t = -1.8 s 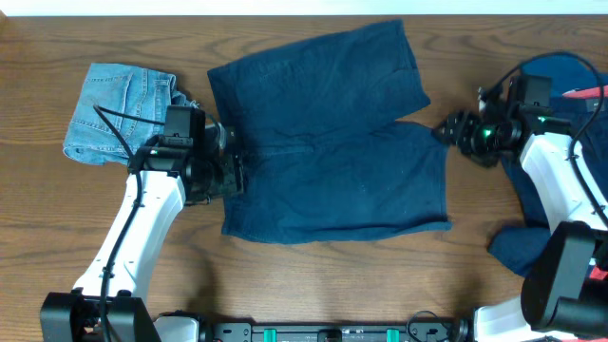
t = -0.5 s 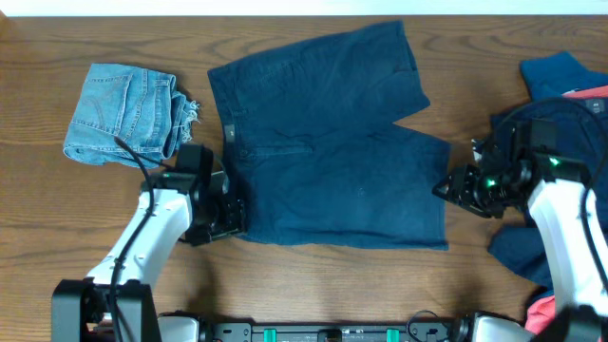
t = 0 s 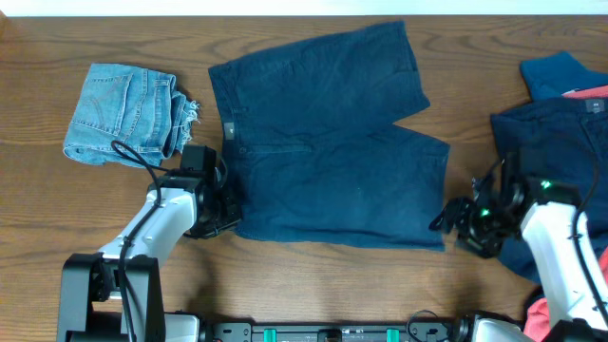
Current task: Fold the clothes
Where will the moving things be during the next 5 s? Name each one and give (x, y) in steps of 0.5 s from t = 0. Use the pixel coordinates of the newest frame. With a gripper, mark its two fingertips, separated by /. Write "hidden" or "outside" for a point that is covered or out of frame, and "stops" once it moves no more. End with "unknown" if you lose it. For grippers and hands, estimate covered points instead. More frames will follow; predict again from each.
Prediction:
navy blue shorts: (328, 144) (324, 147) (314, 156) (317, 162) (325, 162) (329, 165) (318, 161) (320, 148) (310, 147) (302, 149) (302, 150)
robot's left gripper: (229, 223)/(234, 221) (232, 230)/(232, 230) (224, 246)/(225, 245) (226, 270)/(227, 269) (226, 240)/(227, 239) (213, 202)/(214, 202) (203, 199)/(204, 198) (193, 187)/(194, 186) (190, 167)/(191, 166) (166, 170)/(195, 156) (166, 199)/(197, 187)
robot's right gripper: (431, 227)/(454, 243) (425, 229)/(436, 240) (439, 226)/(439, 226) (483, 174)/(483, 174) (485, 133)/(485, 133) (424, 96)/(424, 96) (407, 90)/(407, 90) (424, 67)/(424, 67) (397, 64)/(397, 64) (383, 90)/(404, 100) (400, 123)/(431, 131)

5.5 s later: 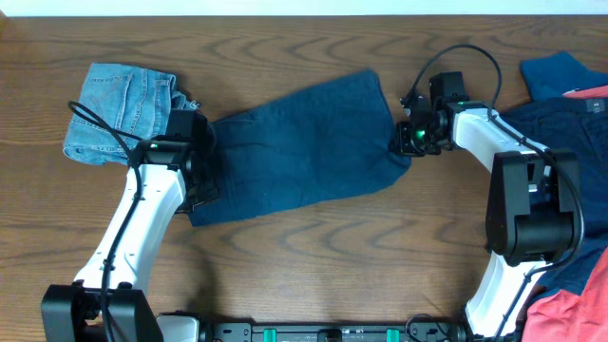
navy blue shorts: (302, 151) (310, 155) (317, 159) (323, 163) (323, 166) (323, 166) (326, 167) (332, 169) (336, 171) stops
robot's left gripper: (172, 204)/(203, 194) (184, 198)/(215, 188) (207, 211)/(220, 208) (211, 217)/(212, 216) (207, 189)/(218, 186) (252, 165)/(256, 164) (224, 167)/(229, 165) (169, 179)/(178, 174) (193, 185)/(216, 171) (212, 188)/(242, 177) (224, 183)/(251, 173)
robot's right gripper: (392, 148)/(392, 148) (436, 157)/(457, 164) (420, 174)/(421, 174) (428, 194)/(428, 194) (420, 145)/(430, 149) (337, 159)/(341, 159) (378, 157)/(378, 157) (405, 166)/(407, 167) (416, 149)/(433, 154) (396, 179)/(404, 182) (394, 187)/(398, 190)

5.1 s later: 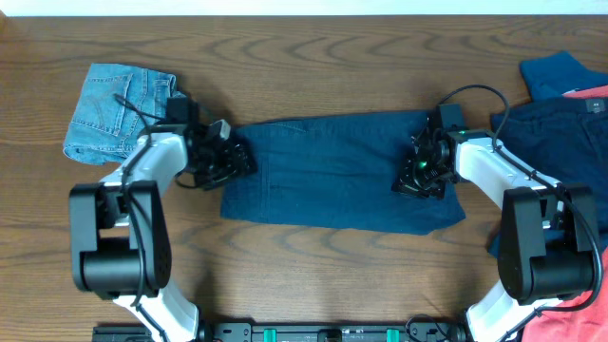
navy blue shorts: (339, 172) (316, 188) (295, 194) (297, 194) (310, 194) (322, 193) (325, 196) stops
robot's left gripper: (235, 177)/(256, 170) (230, 202)/(231, 202) (198, 167)/(200, 167) (231, 165)/(233, 165) (263, 157)/(265, 157) (311, 166)/(316, 166) (310, 182)/(333, 182) (309, 179)/(328, 180) (306, 171)/(329, 173) (286, 170)/(312, 172) (280, 167)/(306, 169)
robot's right gripper: (394, 187)/(398, 189) (395, 194)/(397, 195) (403, 176)/(406, 178) (371, 203)/(372, 203) (361, 207)/(361, 207) (362, 208)/(362, 208) (358, 208)/(364, 209) (368, 210)/(380, 213) (362, 185)/(384, 188) (359, 192)/(380, 194) (348, 182)/(366, 185)

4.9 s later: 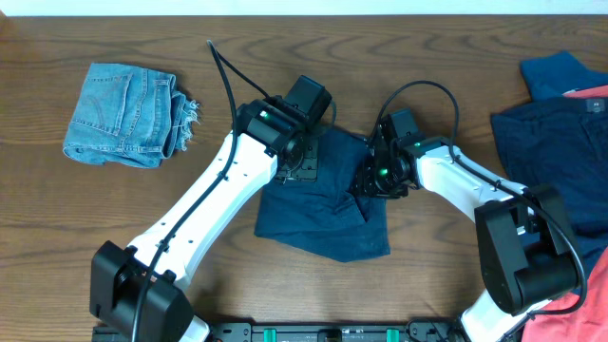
navy blue shorts: (327, 195) (327, 193) (331, 191) (357, 186) (390, 192) (392, 192) (398, 194) (415, 199) (433, 204) (441, 206) (441, 206)
robot's right gripper: (351, 189)/(367, 191) (348, 173)/(358, 175) (344, 156)/(344, 156) (396, 174)/(396, 174) (434, 188)/(441, 191) (417, 187)/(434, 194) (411, 218)/(411, 218) (463, 205)/(463, 205) (485, 244)/(488, 246) (487, 222)/(501, 233) (481, 205)/(483, 207)

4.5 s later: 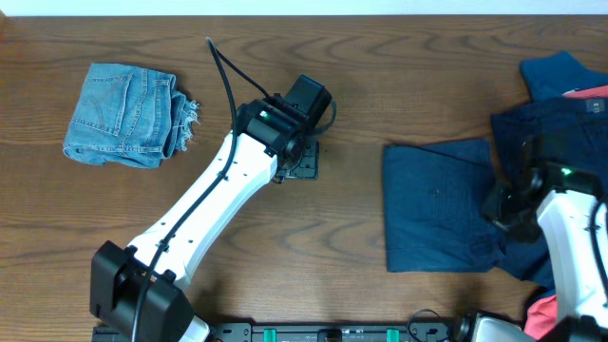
navy blue shorts: (441, 206) (441, 206) (443, 209) (436, 207) (435, 207) (433, 207) (430, 207) (417, 208) (414, 208) (388, 193) (362, 180)
robot's left gripper: (274, 163)/(306, 166) (274, 162)/(307, 164) (274, 161)/(310, 163) (335, 164)/(354, 170) (400, 194)/(401, 194) (333, 181)/(334, 181) (334, 163)/(339, 164) (355, 153)/(365, 156) (384, 181)/(385, 181) (339, 173)/(340, 173) (322, 163)/(323, 163)
robot's right gripper: (489, 217)/(504, 228) (478, 210)/(479, 211) (476, 223)/(476, 223) (454, 216)/(455, 216) (465, 200)/(466, 200) (451, 206)/(453, 207) (431, 233)/(431, 233) (399, 236)/(399, 236) (436, 222)/(436, 222) (432, 216)/(436, 218) (386, 194)/(395, 195)

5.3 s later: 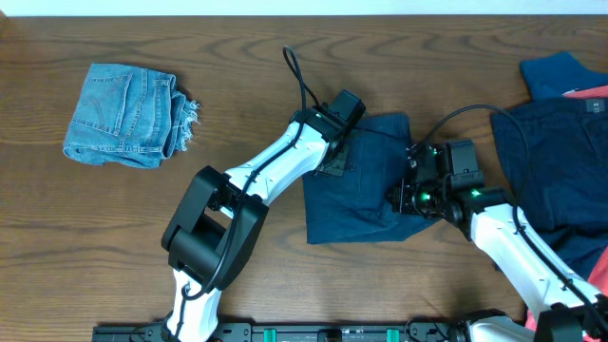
navy blue shorts: (364, 180) (371, 188) (374, 192) (374, 192) (374, 193) (376, 189) (377, 187) (377, 187) (376, 187) (369, 207) (371, 213)
robot's left gripper: (321, 163)/(322, 163) (321, 163)/(322, 163) (306, 157)/(312, 158) (318, 185)/(319, 185) (327, 220)/(328, 220) (292, 155)/(293, 155) (317, 172)/(319, 172) (321, 209)/(322, 209) (282, 174)/(284, 173) (298, 201)/(306, 201) (305, 226)/(312, 224)
robot's right gripper: (386, 195)/(386, 195) (407, 223)/(410, 224) (396, 201)/(398, 201) (398, 218)/(398, 218) (408, 171)/(408, 171) (414, 172)/(421, 174) (414, 151)/(417, 152) (434, 148)/(441, 150) (425, 146)/(436, 149) (423, 207)/(424, 208) (437, 174)/(441, 175)

